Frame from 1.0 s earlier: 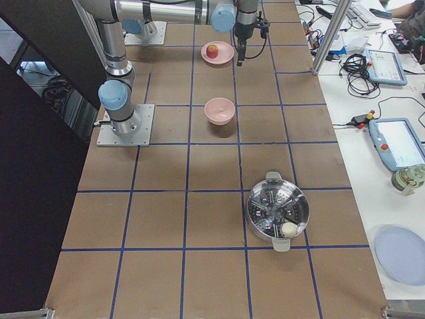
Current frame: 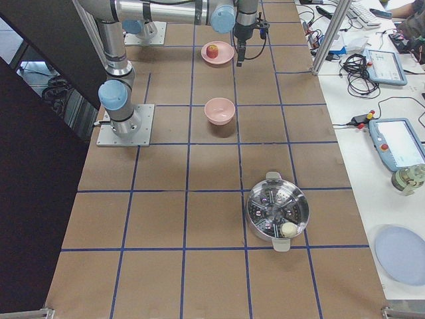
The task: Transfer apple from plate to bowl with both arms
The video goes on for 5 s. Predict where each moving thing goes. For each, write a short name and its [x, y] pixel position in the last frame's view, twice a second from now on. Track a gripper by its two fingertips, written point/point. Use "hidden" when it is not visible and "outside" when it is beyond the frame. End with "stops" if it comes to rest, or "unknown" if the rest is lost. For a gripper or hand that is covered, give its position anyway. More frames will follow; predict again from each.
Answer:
red-yellow apple: [212, 51] [212, 51] [212, 51] [212, 51] [213, 50] [215, 46] [218, 42] [219, 37] [221, 32] [223, 37] [226, 56]
pink bowl: [220, 111] [220, 111] [220, 111] [220, 111] [222, 109] [226, 104] [230, 99] [229, 94] [227, 89] stops
left gripper: outside outside outside outside [209, 51]/[218, 47] [211, 47]/[220, 43] [213, 44]/[222, 39] [217, 39]/[223, 34] [221, 35]/[223, 29] [225, 40]/[224, 34] [229, 59]/[225, 54]
right gripper: [239, 66]/[240, 61] [239, 66]/[240, 61] [234, 87]/[236, 81] [229, 111]/[230, 104] [227, 122]/[228, 116] [228, 116]/[229, 112] [230, 110]/[230, 107] [228, 105]/[229, 101] [226, 100]/[226, 95] [228, 94]/[229, 89] [236, 87]/[237, 82]

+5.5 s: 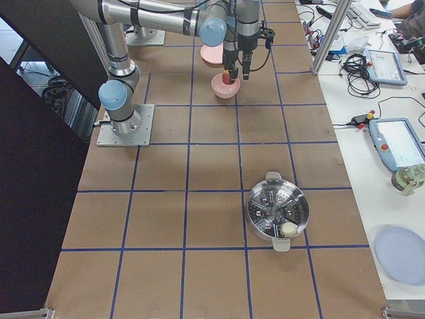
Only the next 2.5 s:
red-yellow apple: [228, 78] [228, 82] [228, 86] stops
left gripper: [233, 80]/[226, 75] [234, 70]/[226, 64] [234, 61]/[226, 53] outside outside outside
right gripper: [246, 80]/[246, 74] [245, 81]/[245, 75] [245, 81]/[245, 75] [245, 77]/[245, 71] [243, 68]/[243, 62] [243, 64]/[243, 58]

